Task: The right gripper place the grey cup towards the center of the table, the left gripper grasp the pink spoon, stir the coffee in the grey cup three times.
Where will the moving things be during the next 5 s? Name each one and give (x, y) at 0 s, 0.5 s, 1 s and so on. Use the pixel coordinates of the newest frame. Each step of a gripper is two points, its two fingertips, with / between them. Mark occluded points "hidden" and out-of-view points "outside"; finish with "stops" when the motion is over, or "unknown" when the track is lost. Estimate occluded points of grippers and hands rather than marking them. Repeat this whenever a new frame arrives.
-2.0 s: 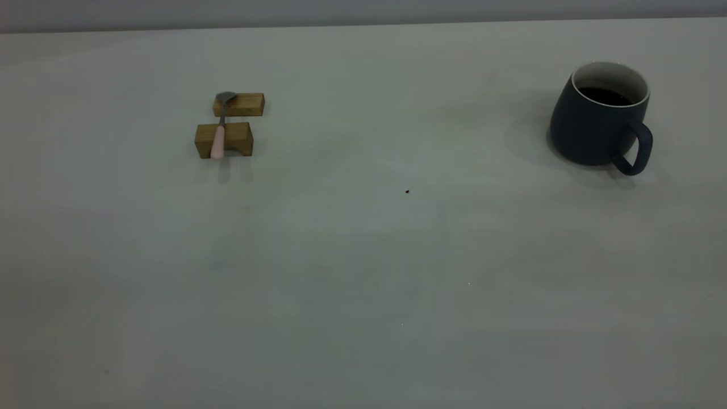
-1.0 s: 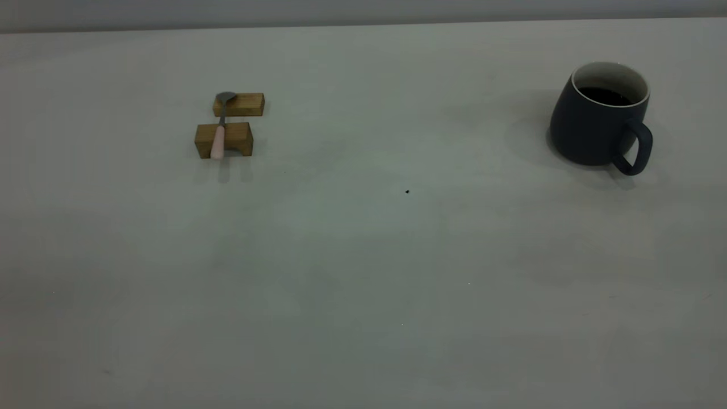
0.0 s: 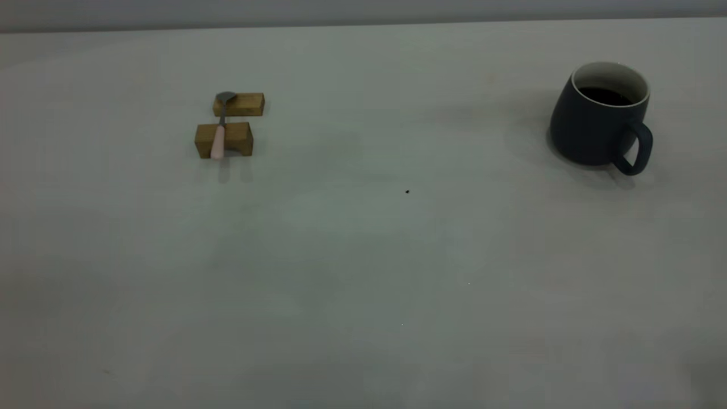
dark grey cup: (600, 116) (600, 116) (600, 116) (600, 116) (600, 116) (601, 114) (546, 126) (496, 133) (455, 136) (428, 140) (428, 140)
robot's right gripper: outside outside (620, 116)/(681, 109) (605, 144)/(657, 130) (615, 144)/(661, 125) (633, 140)/(644, 135) (585, 149)/(595, 142) (495, 163)/(505, 156) (468, 158)/(478, 150) (452, 162)/(472, 147) (478, 105)/(530, 71)

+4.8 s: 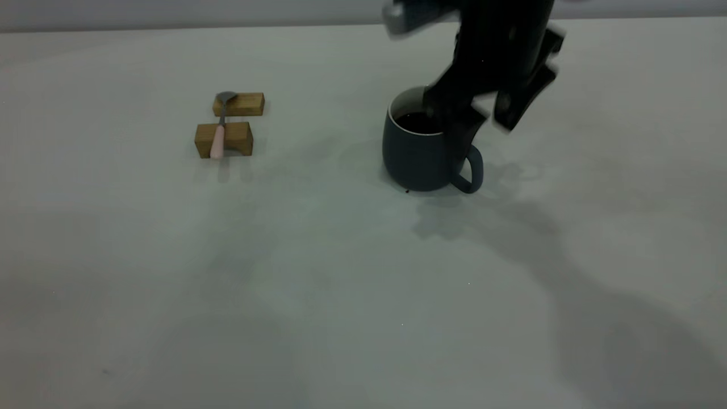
robot's left gripper: outside outside outside outside outside outside outside outside outside outside (133, 118)/(193, 113)
robot's right gripper: (453, 156)/(499, 126) outside outside outside outside outside outside outside stops

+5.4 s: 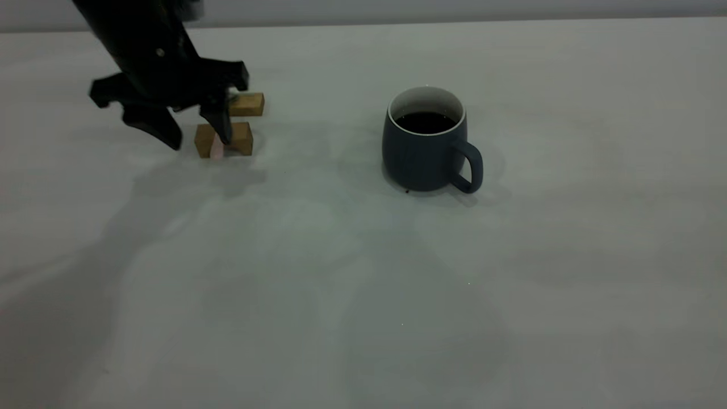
dark grey cup: (428, 140) (428, 140) (428, 140) (428, 140) (428, 140) (428, 140) (428, 140) (430, 142) (431, 143) (436, 160) (431, 155)
pink-handled spoon: (222, 125) (220, 119) (217, 82) (244, 31) (321, 52) (399, 73) (440, 85) (440, 88) (445, 81) (435, 91) (445, 81)
robot's left gripper: (181, 143)/(232, 138) (205, 162)/(242, 158) (223, 96)/(235, 91) outside outside (448, 27)/(443, 21) (483, 46)/(479, 38) (479, 63)/(474, 57) (480, 43)/(476, 36) (472, 59)/(467, 56) (474, 39)/(470, 32)

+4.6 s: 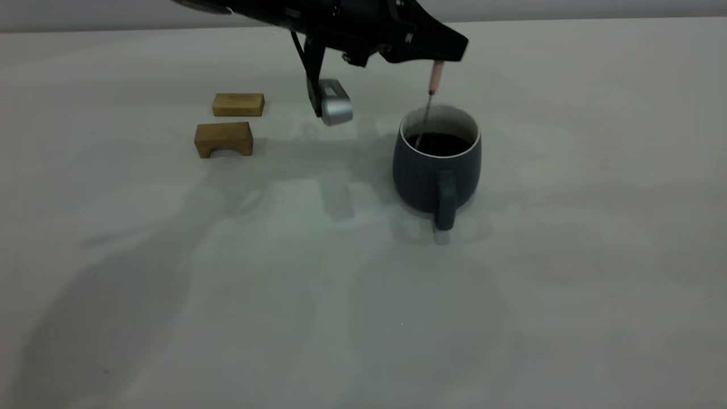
pink-handled spoon: (432, 93) (447, 79) (442, 101) (437, 105) (436, 116) (448, 147) stops
robot's left gripper: (468, 54)/(463, 52) (479, 41)/(474, 35) (476, 64)/(473, 60) (458, 67)/(456, 60) (467, 77)/(465, 53) (370, 59)/(401, 23) outside outside outside outside outside

